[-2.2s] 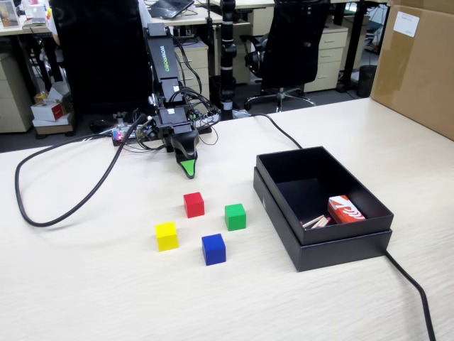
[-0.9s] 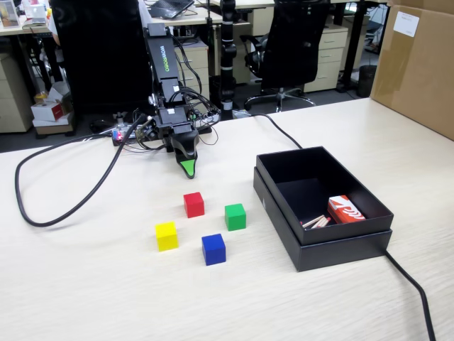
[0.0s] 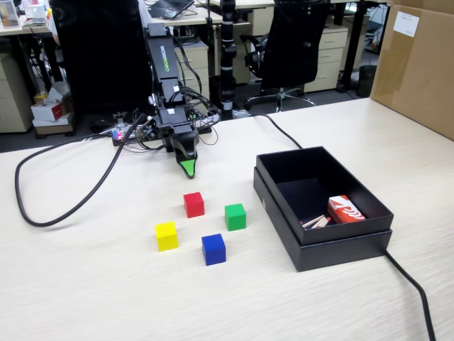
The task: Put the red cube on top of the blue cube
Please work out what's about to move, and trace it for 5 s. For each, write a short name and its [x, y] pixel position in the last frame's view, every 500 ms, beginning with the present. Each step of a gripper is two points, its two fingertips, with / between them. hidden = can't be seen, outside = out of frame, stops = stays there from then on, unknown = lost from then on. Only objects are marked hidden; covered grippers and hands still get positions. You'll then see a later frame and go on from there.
black robot gripper: [192, 178]/[191, 158] [190, 176]/[190, 161] [187, 170]/[190, 164] [182, 173]/[190, 178] [183, 194]/[192, 206] [190, 204]/[197, 218] [191, 206]/[199, 219] [192, 207]/[199, 220] [192, 207]/[198, 220] [191, 206]/[195, 218] [190, 199]/[193, 212]

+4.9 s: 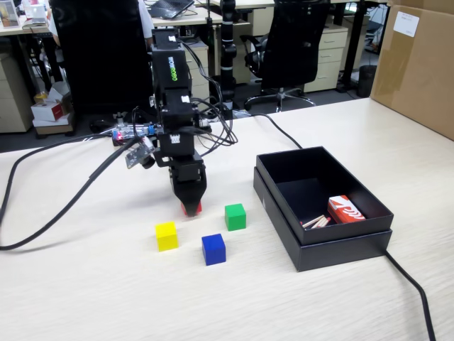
red cube: [191, 201] [198, 183] [211, 207] [215, 218] [213, 220] [213, 224] [215, 235] stops
black robot gripper: [189, 203]/[192, 216] [193, 185]/[199, 198] [205, 210]/[212, 224] [210, 220]/[216, 234] [208, 222]/[213, 236] [207, 222]/[213, 237] [208, 219]/[216, 233] [206, 207]/[219, 210] [187, 162]/[194, 163] [180, 173]/[184, 170] [181, 177]/[183, 165]

